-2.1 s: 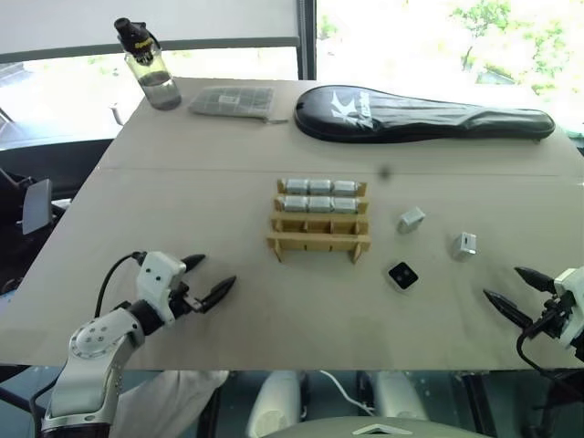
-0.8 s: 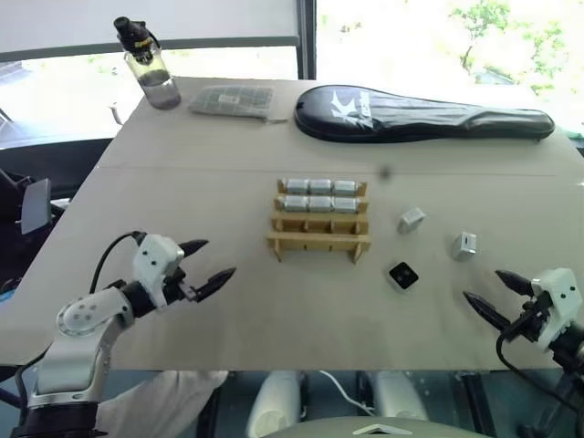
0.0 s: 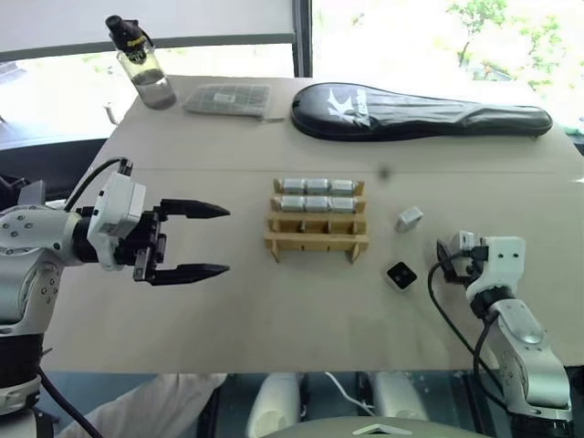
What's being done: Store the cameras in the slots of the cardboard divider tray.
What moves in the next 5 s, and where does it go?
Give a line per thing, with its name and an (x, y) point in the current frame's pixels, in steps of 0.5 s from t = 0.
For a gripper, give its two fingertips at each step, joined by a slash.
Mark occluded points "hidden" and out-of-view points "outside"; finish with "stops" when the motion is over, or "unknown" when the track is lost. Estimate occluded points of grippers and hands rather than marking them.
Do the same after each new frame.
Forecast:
small silver camera: (464, 245) (446, 229) (368, 193) (276, 202) (273, 224) (278, 223) (287, 223) stops
small silver camera with black face: (402, 276) (396, 275) (395, 275) (395, 275) (395, 275) (397, 275) (401, 276) (401, 275) (400, 269) (382, 246) (325, 202)
left gripper: (230, 214)/(230, 268) (221, 210)/(222, 263) (200, 202)/(208, 251) (178, 203)/(191, 250) (171, 207)/(186, 255) (175, 203)/(189, 252) (191, 204)/(202, 251) (205, 202)/(213, 248) (215, 199)/(222, 244) (250, 185)/(256, 227) (319, 152)/(325, 189)
right gripper: (438, 240)/(476, 237) (437, 227)/(456, 224) (361, 195)/(372, 183) (271, 211)/(274, 192) (270, 233)/(272, 216) (279, 230)/(280, 205) (333, 236)/(343, 201) (379, 264)/(404, 238) (385, 278)/(411, 258) (373, 256)/(388, 235) (326, 217)/(323, 187)

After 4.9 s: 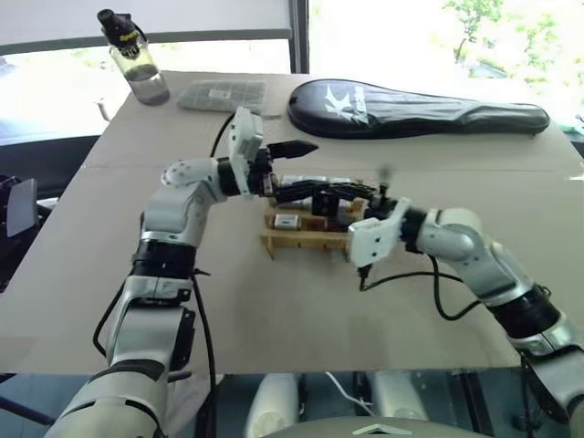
small silver camera with black face: (325, 203) (324, 200) (322, 197) (320, 196) (322, 196) (317, 204) (327, 200) (324, 210) (321, 217) (318, 219) (315, 220)
left gripper: (318, 147)/(324, 184) (322, 167)/(328, 203) (323, 179)/(327, 205) (325, 184)/(328, 201) (327, 184)/(330, 201) (322, 194)/(327, 213) (332, 191)/(337, 207) (330, 202)/(334, 218) (327, 211)/(331, 224) (298, 215)/(304, 238) (263, 218)/(270, 255)
right gripper: (326, 219)/(323, 187) (326, 213)/(323, 185) (324, 210)/(320, 183) (323, 216)/(322, 182) (325, 227)/(335, 181) (384, 277)/(404, 233) (413, 297)/(433, 259) (415, 297)/(435, 259) (416, 297)/(436, 258) (417, 279)/(428, 241) (418, 258)/(417, 220)

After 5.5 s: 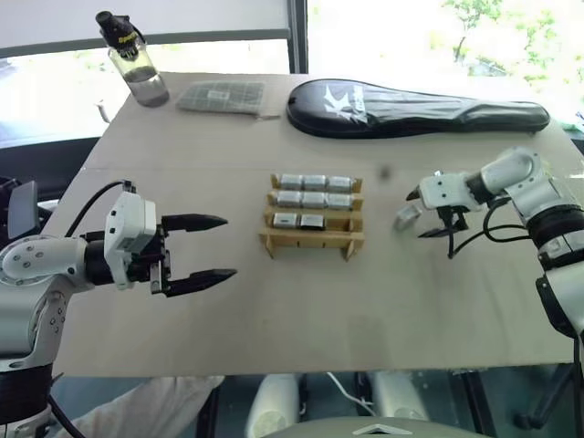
small silver camera: (407, 217) (407, 217) (387, 207) (328, 200) (339, 212) (343, 220) stops
left gripper: (228, 222)/(237, 271) (228, 223)/(236, 274) (222, 217)/(229, 268) (220, 209)/(228, 258) (220, 209)/(228, 258) (221, 207)/(230, 257) (221, 209)/(231, 257) (221, 212)/(232, 259) (217, 216)/(232, 257) (206, 226)/(230, 256) (197, 235)/(227, 258)
right gripper: (418, 236)/(406, 199) (411, 224)/(402, 206) (391, 214)/(383, 198) (335, 207)/(329, 190) (346, 218)/(338, 201) (348, 227)/(341, 209) (341, 240)/(336, 209) (328, 247)/(335, 214) (343, 254)/(355, 224) (396, 265)/(411, 239) (430, 277)/(447, 255)

